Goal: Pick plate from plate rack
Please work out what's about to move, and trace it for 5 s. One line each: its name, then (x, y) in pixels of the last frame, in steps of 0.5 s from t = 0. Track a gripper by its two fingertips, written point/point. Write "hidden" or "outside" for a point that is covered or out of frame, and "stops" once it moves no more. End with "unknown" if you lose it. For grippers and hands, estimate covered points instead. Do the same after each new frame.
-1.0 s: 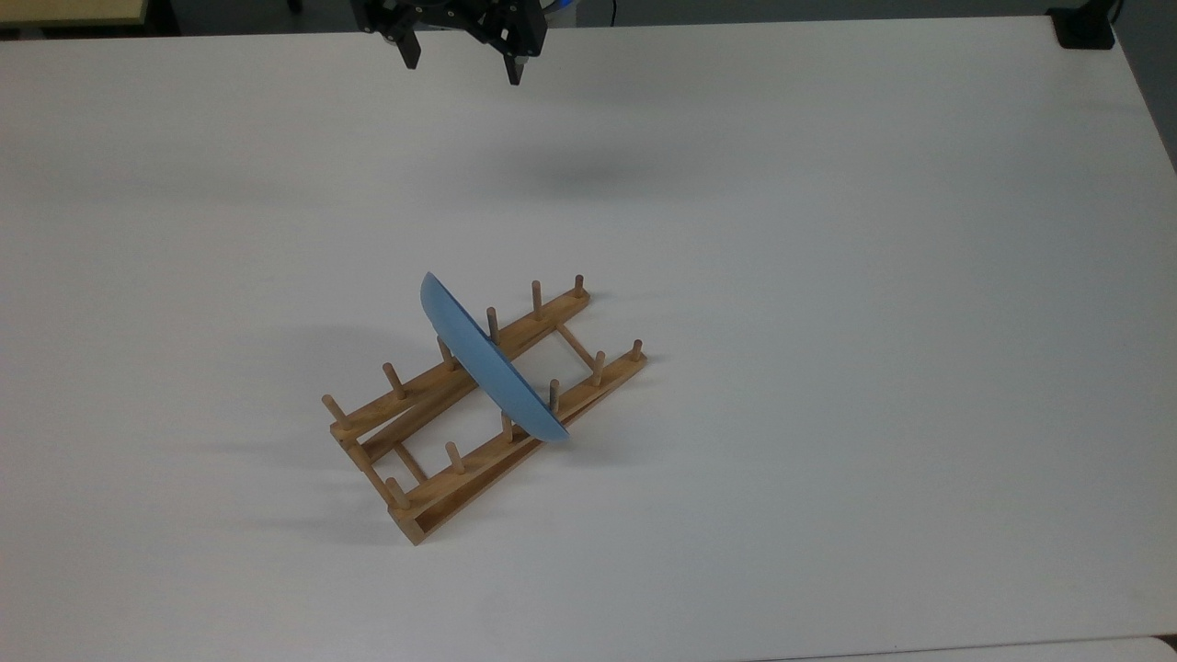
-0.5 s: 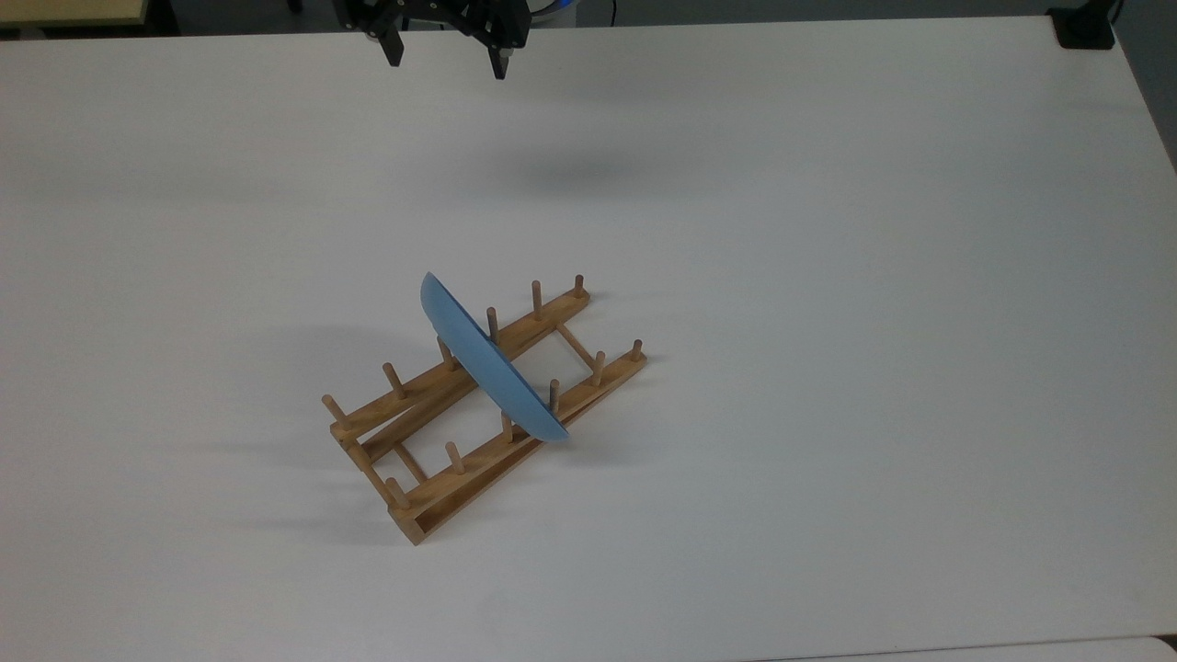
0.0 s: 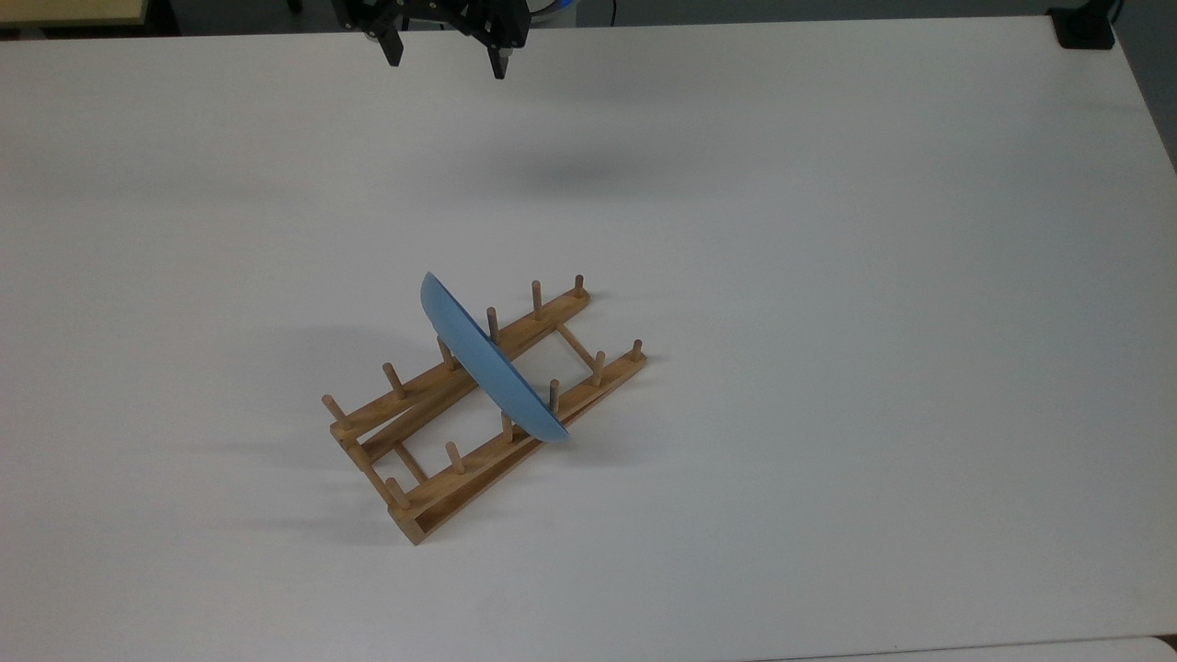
blue plate: (493, 359) (493, 359) (493, 359) (493, 359) (493, 359) (492, 360) (491, 363) (490, 356) (478, 273) (448, 158) (442, 213)
gripper: (401, 61)/(497, 73) (391, 69)/(488, 82) (383, 110)/(488, 123) (328, 153)/(446, 177) (383, 273)/(482, 286) (395, 304)/(470, 313) (415, 320)/(435, 322) (413, 303)/(421, 304) (383, 216)/(392, 217) (352, 127)/(358, 126) (365, 205)/(370, 204)

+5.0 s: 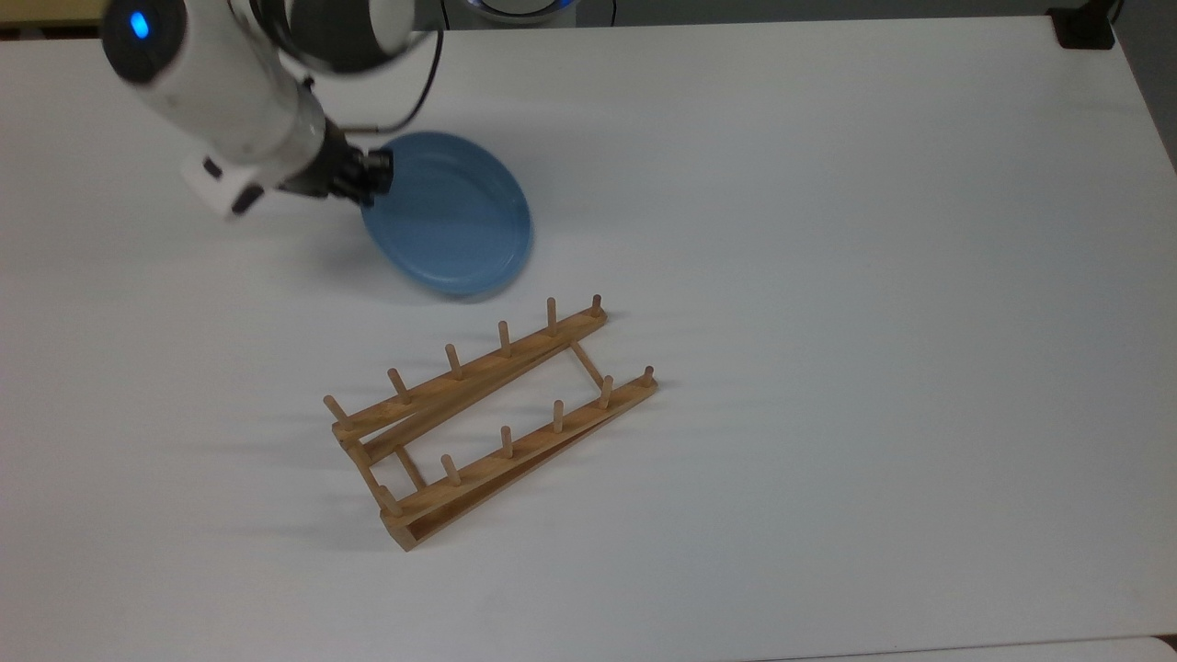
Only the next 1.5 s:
blue plate: (445, 213) (416, 211) (385, 200) (388, 199)
gripper: (366, 198)/(371, 197) (339, 213)/(345, 212) (286, 201)/(326, 194) (275, 180)/(358, 176)

